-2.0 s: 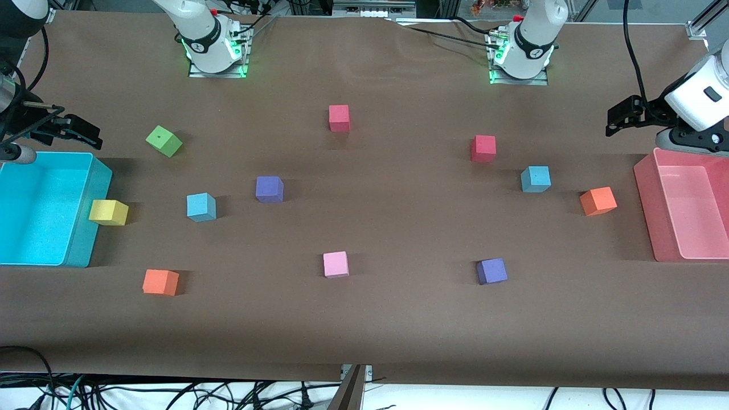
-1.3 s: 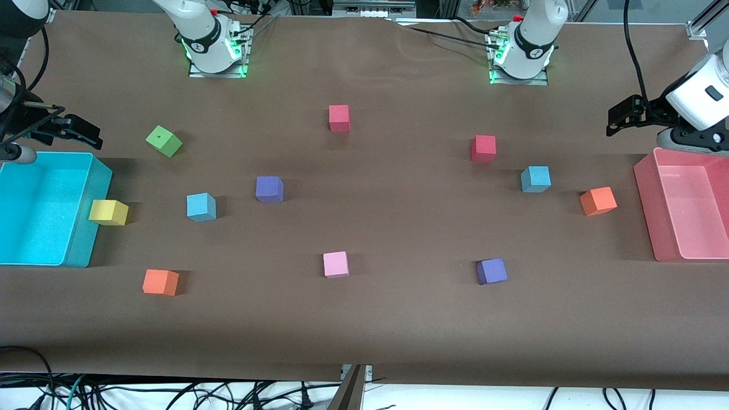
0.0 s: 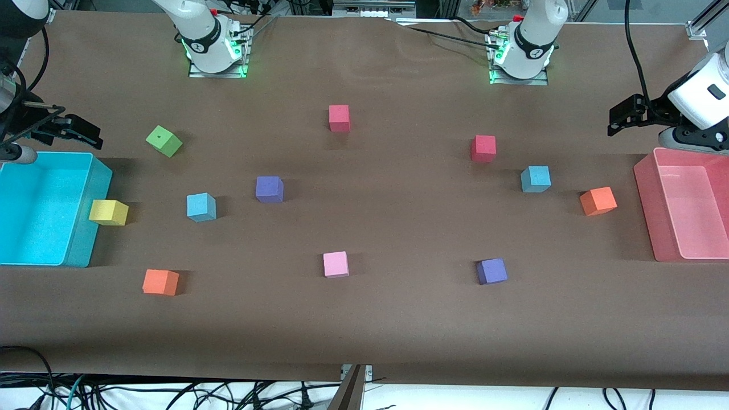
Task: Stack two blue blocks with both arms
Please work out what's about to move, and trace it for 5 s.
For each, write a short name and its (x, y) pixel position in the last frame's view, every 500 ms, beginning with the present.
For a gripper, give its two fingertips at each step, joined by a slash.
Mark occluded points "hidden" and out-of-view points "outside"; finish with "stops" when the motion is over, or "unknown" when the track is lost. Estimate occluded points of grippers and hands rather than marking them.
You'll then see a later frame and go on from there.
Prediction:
robot's left gripper: (611, 131)/(658, 137) (611, 131)/(658, 137) (611, 131)/(658, 137) (611, 130)/(658, 136) (612, 130)/(659, 136) (611, 129)/(659, 136) (612, 128)/(660, 135) (612, 128)/(660, 134) (622, 126)/(670, 132) stops
robot's right gripper: (54, 141)/(99, 145) (55, 141)/(99, 145) (55, 141)/(99, 145) (55, 141)/(100, 145) (73, 150)/(116, 153) (127, 173)/(166, 172) (151, 195)/(186, 194) (174, 205)/(205, 202) (183, 210)/(213, 207) (192, 210)/(210, 207) (189, 210)/(207, 206)

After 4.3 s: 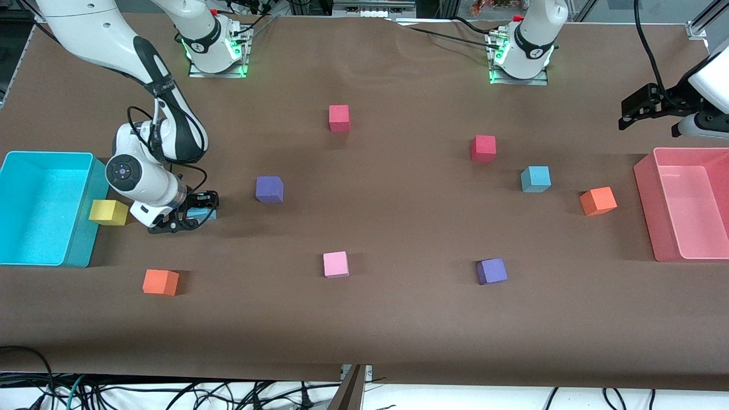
light blue block: (202, 206) (202, 209) (220, 208) (308, 194) hidden hidden hidden hidden hidden hidden hidden
robot's right gripper: (186, 210)/(213, 207) (190, 209)/(208, 205) (209, 208)/(227, 204) (304, 188)/(323, 187) (348, 186)/(366, 186) (355, 182)/(372, 183) (355, 185)/(371, 185) (350, 187)/(374, 187) (349, 190)/(378, 191) (349, 194)/(380, 192) (353, 192)/(382, 175)

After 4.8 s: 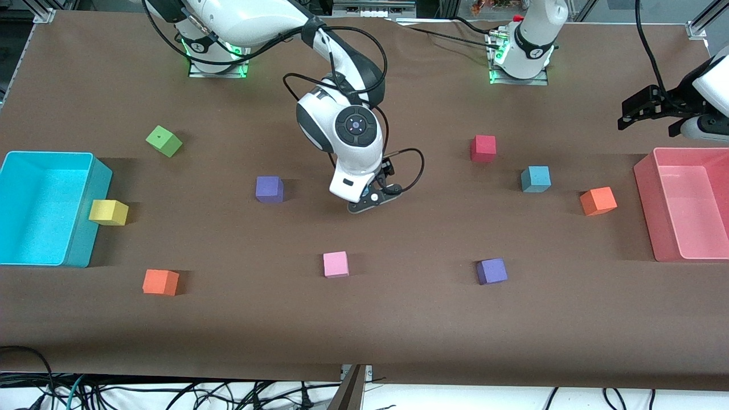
light blue block: (535, 179) (535, 179) (535, 179) (535, 179) (535, 179) (535, 179) (535, 179) (535, 179) (535, 179) (535, 180) (511, 175)
robot's left gripper: (621, 125)/(668, 131) (618, 133)/(664, 138) (620, 138)/(665, 142) (610, 149)/(653, 154) (590, 162)/(630, 165) (577, 162)/(614, 165) (551, 172)/(584, 174) (532, 172)/(561, 174) (524, 175)/(551, 177) (528, 179)/(544, 179) (526, 175)/(543, 177)
robot's right gripper: (347, 192)/(379, 181) (355, 197)/(377, 172) (355, 196)/(370, 167) (339, 201)/(345, 170) (333, 201)/(337, 170) stops

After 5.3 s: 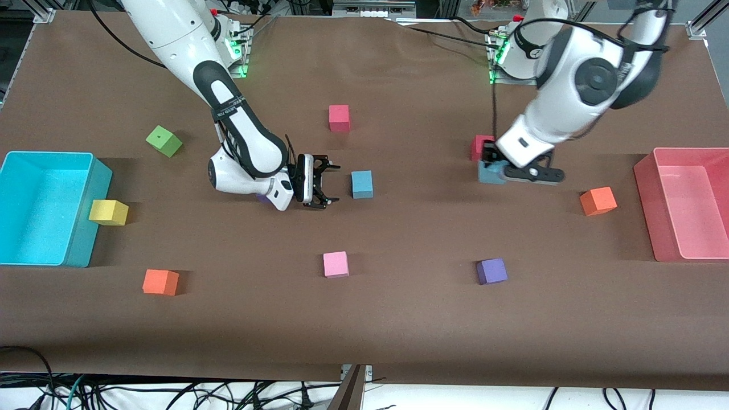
light blue block: (493, 170) hidden hidden hidden hidden hidden hidden hidden hidden hidden (357, 173)
robot's left gripper: (484, 163)/(503, 165) (398, 159)/(416, 159) (359, 164)/(376, 163) (358, 172)/(375, 170) (355, 172)/(371, 170) (352, 171)/(369, 169) (351, 172)/(368, 169) (348, 173)/(366, 170) (340, 178)/(371, 172) (383, 178)/(417, 172) (485, 150)/(524, 145)
robot's right gripper: (337, 198)/(338, 169) (337, 198)/(338, 169) (337, 198)/(338, 169) (337, 198)/(338, 169) (337, 198)/(338, 169) (337, 198)/(338, 169) (337, 198)/(338, 169) (337, 198)/(338, 169) (337, 198)/(338, 169) (338, 197)/(339, 168) (316, 194)/(312, 163)

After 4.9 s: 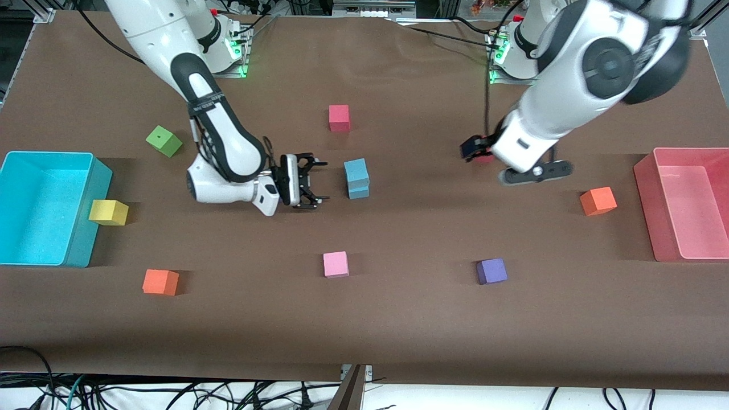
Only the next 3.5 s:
robot's left gripper: (469, 156)/(507, 151) (541, 127)/(583, 124) (584, 122)/(628, 122) (581, 120)/(625, 121) (585, 118)/(629, 119) stops
robot's right gripper: (326, 196)/(324, 165) (256, 177)/(251, 142) (189, 174)/(208, 144) (153, 188)/(189, 171) (89, 174)/(132, 162) (52, 145)/(98, 147) stops

